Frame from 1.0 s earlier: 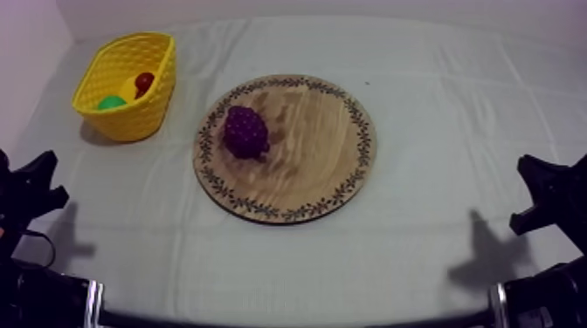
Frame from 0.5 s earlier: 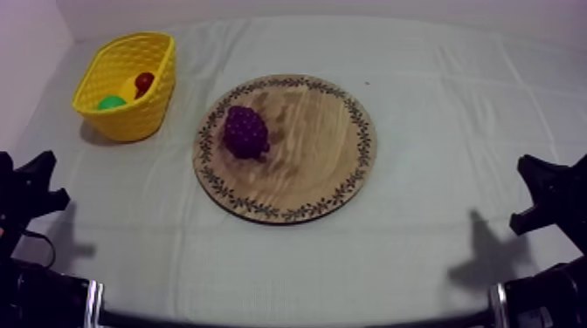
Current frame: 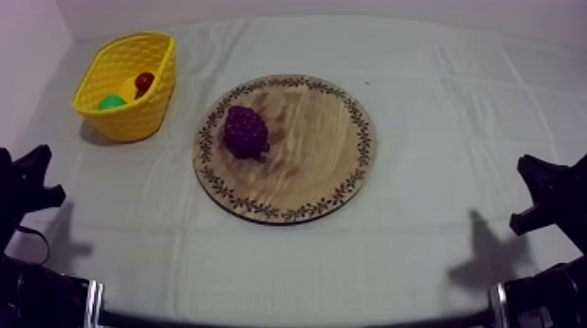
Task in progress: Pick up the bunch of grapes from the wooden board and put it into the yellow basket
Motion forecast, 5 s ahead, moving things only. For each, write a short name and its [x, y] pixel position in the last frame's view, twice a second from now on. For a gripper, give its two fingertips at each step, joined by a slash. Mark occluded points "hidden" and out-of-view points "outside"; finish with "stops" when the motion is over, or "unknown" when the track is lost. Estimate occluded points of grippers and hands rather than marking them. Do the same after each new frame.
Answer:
robot's left gripper: [52, 153]/[52, 154] [41, 86]/[41, 86] outside outside [229, 22]/[230, 22] [193, 56]/[239, 55] [178, 78]/[245, 75] [189, 110]/[253, 111] [208, 129]/[268, 129] [222, 136]/[278, 137] [229, 138]/[277, 140]

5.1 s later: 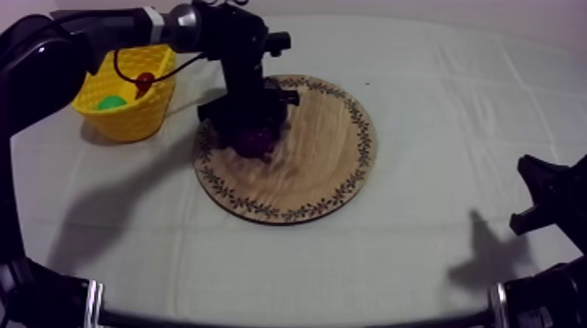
purple grape bunch: [251, 134] [202, 109] [153, 85] [104, 60] [112, 63] [120, 67] [125, 80] [129, 93] stops
robot's left gripper: [231, 138]/[273, 141] [217, 119]/[256, 123] [147, 119]/[190, 121] [100, 63]/[138, 60] [104, 47]/[137, 43] [118, 73]/[149, 71] [108, 80]/[153, 74] [91, 68]/[138, 60] [66, 31]/[86, 24] [23, 32]/[23, 32] [36, 124]/[36, 124]

